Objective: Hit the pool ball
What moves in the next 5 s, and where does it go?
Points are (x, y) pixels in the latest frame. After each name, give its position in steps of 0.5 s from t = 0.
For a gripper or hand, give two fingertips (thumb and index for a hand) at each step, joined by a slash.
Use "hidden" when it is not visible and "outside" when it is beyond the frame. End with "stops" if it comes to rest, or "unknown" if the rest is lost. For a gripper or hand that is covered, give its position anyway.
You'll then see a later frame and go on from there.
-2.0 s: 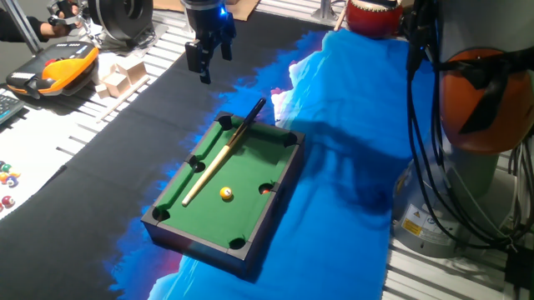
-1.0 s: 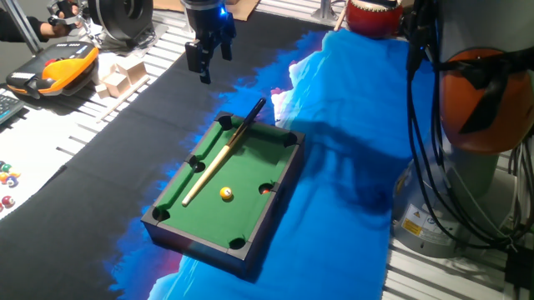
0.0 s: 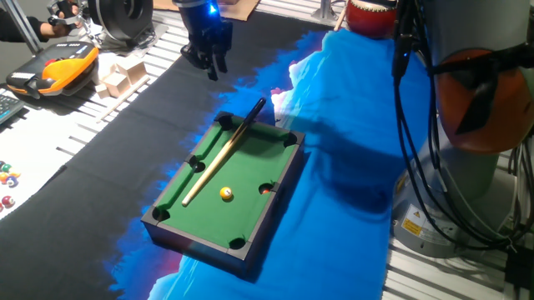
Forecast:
human hand: (76, 10)/(77, 25) (76, 10)/(77, 25) (76, 10)/(77, 25) (76, 9)/(77, 24) (76, 9)/(77, 24) (74, 7)/(76, 21) (72, 4)/(75, 14) (68, 2)/(73, 13) (66, 3)/(69, 17) (68, 5)/(70, 17) (61, 3)/(66, 15)

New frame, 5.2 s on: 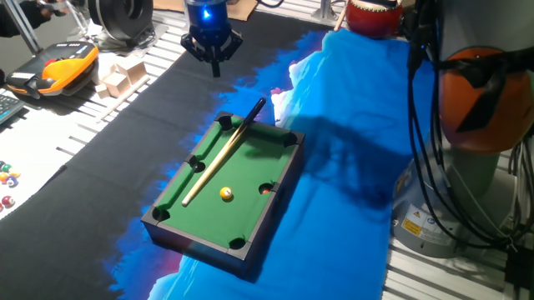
human hand: (57, 2)/(63, 13) outside outside outside outside (57, 1)/(66, 2) (58, 1)/(67, 3) (58, 1)/(68, 3) (58, 1)/(68, 3) (58, 1)/(68, 2) outside
gripper: (217, 73)/(217, 73) (217, 73)/(217, 73) (217, 73)/(217, 73) (222, 80)/(225, 80) (225, 97)/(234, 98) (231, 106)/(241, 107) (235, 110)/(245, 112) stops

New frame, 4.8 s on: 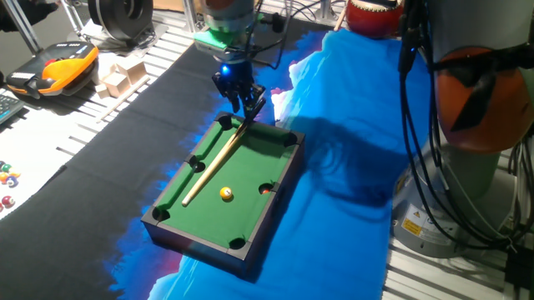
wooden pool cue with black handle: (224, 151) (224, 151) (224, 151) (224, 151) (225, 151) (227, 150) (228, 149) (229, 136) (228, 131) stops
gripper: (237, 110)/(247, 114) (235, 109)/(249, 114) (240, 115)/(255, 121) (243, 119)/(259, 125) (247, 122)/(256, 125) (250, 122)/(256, 124) (248, 118)/(255, 120) (241, 102)/(248, 104) (235, 94)/(242, 95) (232, 93)/(239, 94) (232, 90)/(239, 90)

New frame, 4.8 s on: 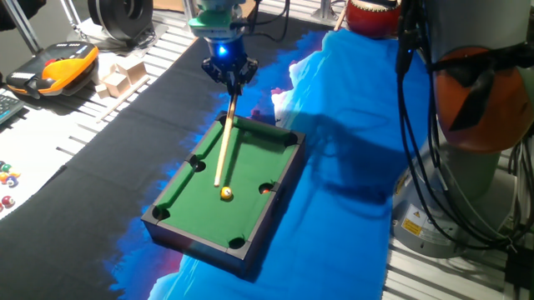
wooden pool cue with black handle: (228, 129) (228, 126) (229, 127) (229, 128) (229, 132) (229, 136) (229, 133) (228, 131) (226, 141) (223, 154) (222, 159)
yellow pool ball: (226, 193) (226, 193) (226, 193) (226, 193) (227, 197) (229, 201) (234, 204) (239, 208) stops
gripper: (232, 91)/(239, 91) (231, 88)/(239, 88) (229, 89)/(236, 89) (228, 89)/(235, 88) (227, 89)/(234, 88) (228, 94)/(235, 94) (229, 99)/(236, 98) (227, 92)/(235, 91) (229, 103)/(236, 103) (231, 114)/(238, 115) (231, 120)/(238, 121)

